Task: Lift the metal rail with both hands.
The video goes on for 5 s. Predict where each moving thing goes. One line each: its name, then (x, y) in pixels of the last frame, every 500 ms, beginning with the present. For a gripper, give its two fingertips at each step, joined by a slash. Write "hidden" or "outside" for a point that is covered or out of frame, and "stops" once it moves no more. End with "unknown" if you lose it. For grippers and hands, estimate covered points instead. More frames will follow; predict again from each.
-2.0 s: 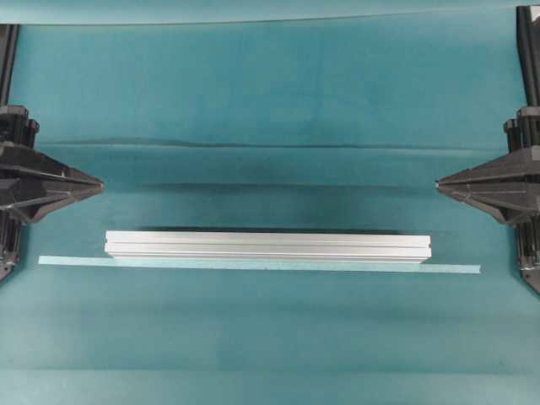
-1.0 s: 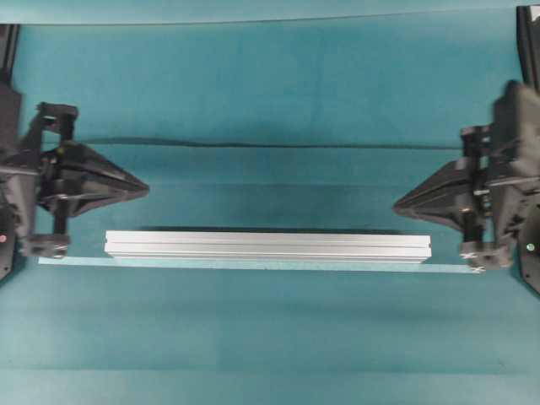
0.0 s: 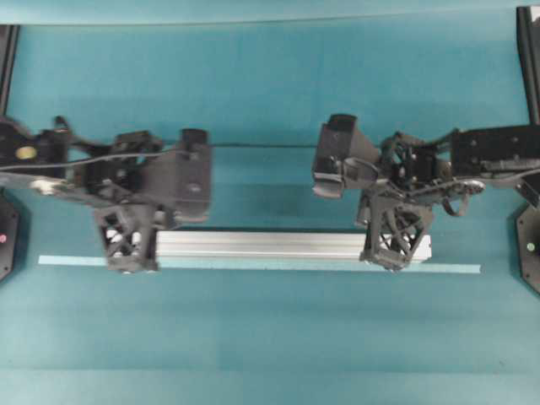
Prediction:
silver metal rail: (267, 246) (267, 246) (267, 246) (267, 246) (267, 246) (267, 246) (267, 246) (267, 246) (267, 243) (267, 235) (267, 226)
robot's left gripper: (194, 224)/(194, 224) (203, 220)/(203, 222) (206, 200)/(203, 256) (204, 208)/(201, 263) (207, 218)/(204, 271) (205, 226)/(201, 276) (205, 226)/(201, 275) (202, 246)/(200, 265) (203, 246)/(201, 265) (201, 237)/(199, 257) (191, 217)/(189, 240)
robot's right gripper: (354, 226)/(355, 224) (347, 226)/(348, 220) (342, 265)/(344, 210) (344, 266)/(346, 212) (342, 272)/(344, 220) (340, 277)/(342, 227) (342, 277)/(344, 229) (343, 264)/(344, 243) (343, 263)/(344, 242) (347, 256)/(348, 234) (357, 243)/(357, 219)

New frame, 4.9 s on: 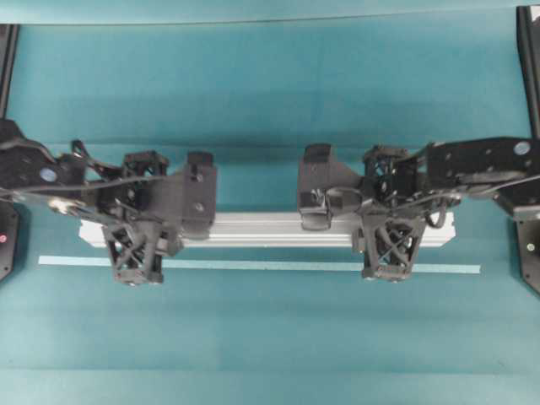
silver metal rail: (267, 230) (269, 213) (271, 196) (277, 176) (276, 159) (273, 142) (274, 142) (272, 165) (269, 191) (269, 208) (268, 223)
robot's left gripper: (194, 224)/(192, 245) (184, 198)/(183, 221) (188, 188)/(187, 212) (189, 168)/(189, 195) (188, 139)/(188, 168) (188, 127)/(189, 157) (187, 125)/(188, 155) (194, 160)/(194, 186) (192, 187)/(192, 209) (200, 202)/(200, 222) (199, 216)/(199, 236)
robot's right gripper: (354, 247)/(355, 223) (360, 231)/(361, 206) (368, 221)/(370, 194) (380, 205)/(382, 175) (389, 185)/(391, 153) (388, 176)/(391, 144) (387, 175)/(390, 143) (366, 205)/(368, 177) (355, 218)/(357, 193) (343, 230)/(345, 207) (341, 246)/(342, 224)

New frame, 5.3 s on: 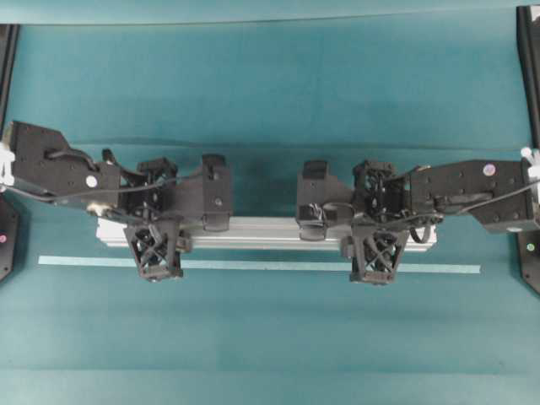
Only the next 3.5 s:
silver metal rail: (267, 233) (268, 241) (268, 247) stops
robot's left gripper: (198, 225)/(198, 244) (202, 237)/(202, 256) (200, 238)/(200, 257) (202, 239)/(202, 258) (205, 240)/(204, 258) (203, 223)/(204, 272) (201, 221)/(200, 271) (196, 204)/(191, 260)
robot's right gripper: (342, 253)/(343, 231) (342, 265)/(342, 243) (339, 266)/(340, 244) (339, 266)/(340, 245) (341, 264)/(342, 243) (343, 277)/(346, 228) (340, 276)/(344, 227) (334, 260)/(338, 207)

